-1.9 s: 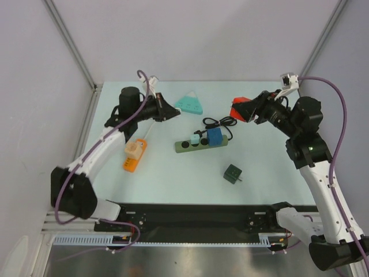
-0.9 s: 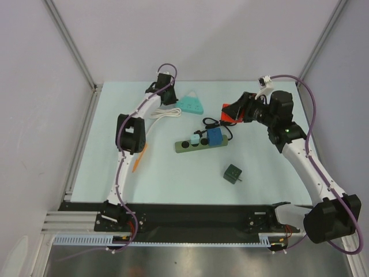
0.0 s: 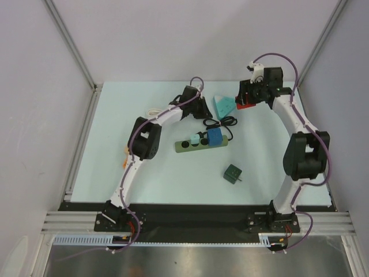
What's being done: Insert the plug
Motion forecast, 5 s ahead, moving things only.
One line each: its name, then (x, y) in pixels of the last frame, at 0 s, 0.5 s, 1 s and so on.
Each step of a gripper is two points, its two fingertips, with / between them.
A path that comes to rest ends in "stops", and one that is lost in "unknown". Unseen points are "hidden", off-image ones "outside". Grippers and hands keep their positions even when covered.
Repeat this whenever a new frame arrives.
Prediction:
red cube plug: (246, 101) (250, 103) (260, 98) (267, 102) (270, 106) (268, 111) (267, 110) stops
teal triangular power strip: (224, 106) (224, 106) (231, 104) (245, 110) (251, 113) stops
robot's left gripper: (211, 116)/(212, 116) (204, 97)/(207, 95) (218, 102)/(221, 99) (236, 108)/(239, 107) (229, 105)/(235, 103) (211, 101)/(218, 102) (187, 125)/(197, 129) (179, 125)/(190, 130) (177, 124)/(188, 128) stops
robot's right gripper: (237, 101)/(248, 98) (241, 103)/(251, 101) (252, 96)/(262, 97) (259, 102)/(270, 102) (262, 105)/(273, 103) (260, 114)/(269, 112) (259, 111)/(269, 109) (259, 108)/(269, 106) (258, 109)/(268, 108) stops

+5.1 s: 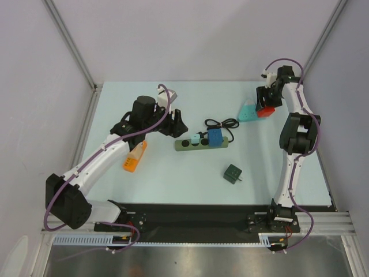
robot's right gripper: (257, 110)/(267, 109) (257, 111)/(267, 110) (255, 108)/(266, 106) (254, 106)/(265, 104) (255, 106)/(266, 105) (255, 107)/(266, 105) (254, 108)/(265, 106) (256, 107)/(267, 106) (253, 103)/(269, 101) (261, 96)/(276, 95) (268, 109)/(268, 109)

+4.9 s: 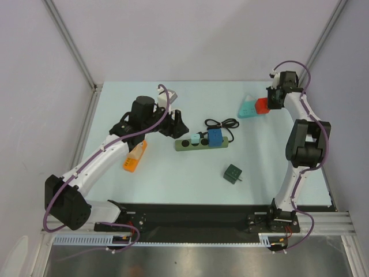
dark green cube plug: (232, 174) (232, 174) (232, 174) (232, 174) (232, 174) (232, 174) (233, 175) (225, 140) (223, 119) (225, 109) (229, 112)
robot's left gripper: (178, 124)/(188, 130) (178, 124)/(188, 130) (177, 124)/(188, 130) (176, 128)/(188, 133) (205, 152)/(217, 163) (228, 168)/(239, 180) (229, 170)/(238, 178) (226, 145)/(232, 147) (217, 119)/(209, 114) (228, 113)/(218, 106) (232, 115)/(222, 107)
robot's right gripper: (268, 108)/(268, 108) (267, 112)/(267, 112) (267, 98)/(267, 98) (267, 100)/(267, 100) (256, 92)/(276, 96) (267, 99)/(285, 108) (267, 101)/(284, 110) (262, 97)/(279, 97) (238, 123)/(249, 98) (215, 133)/(226, 104) (215, 123)/(229, 97)

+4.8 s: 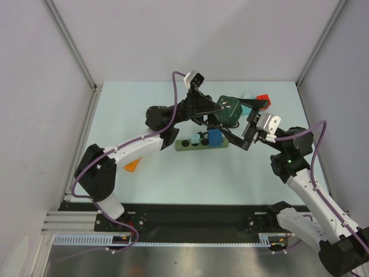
dark green cube plug: (228, 111) (231, 114) (233, 117) (228, 120) (224, 124) (218, 130) (215, 130) (215, 127) (215, 124) (215, 121) (215, 119)
robot's left gripper: (232, 115)/(222, 107) (232, 119)/(223, 111) (235, 122)/(227, 115) (215, 112)/(217, 114) (211, 119)/(221, 125) (212, 129)/(222, 133) (213, 133)/(220, 135) (216, 131)/(216, 128) (216, 124)/(212, 120) stops
robot's right gripper: (215, 124)/(229, 97) (216, 123)/(230, 96) (223, 124)/(232, 105) (222, 126)/(230, 109) (214, 133)/(221, 118) (211, 139)/(218, 125) (210, 140)/(217, 125) (214, 131)/(225, 109) (214, 134)/(224, 111) (209, 132)/(219, 109) (207, 128)/(215, 109)

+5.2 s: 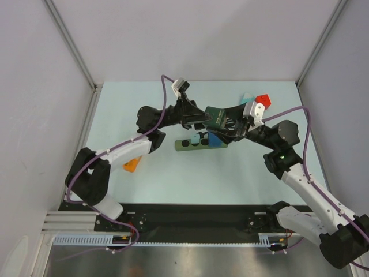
dark green cube plug: (215, 118) (223, 116) (248, 94) (249, 93) (247, 103) stops
robot's left gripper: (218, 122)/(213, 117) (215, 125)/(213, 120) (185, 106)/(196, 105) (170, 133)/(184, 137) (171, 137)/(184, 141) stops
robot's right gripper: (208, 126)/(214, 111) (213, 127)/(219, 112) (240, 97)/(251, 92) (244, 97)/(255, 95) (242, 108)/(253, 106) (240, 110)/(250, 108) (239, 110)/(249, 107) (240, 108)/(251, 106) (242, 106)/(252, 104) (243, 106)/(254, 105) (242, 108)/(252, 107)

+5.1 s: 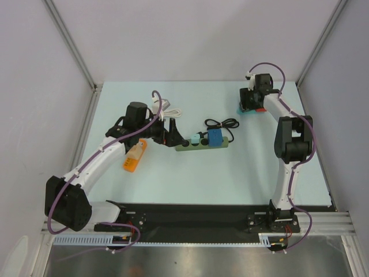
robot's right gripper: (242, 108)/(252, 107) (240, 107)/(251, 106) (241, 107)/(252, 106) (241, 107)/(252, 107) (242, 107)/(253, 107) (242, 107)/(253, 107) (242, 106)/(253, 107) (243, 105)/(254, 106) (243, 103)/(258, 103) (245, 100)/(262, 99) (254, 97)/(254, 97)

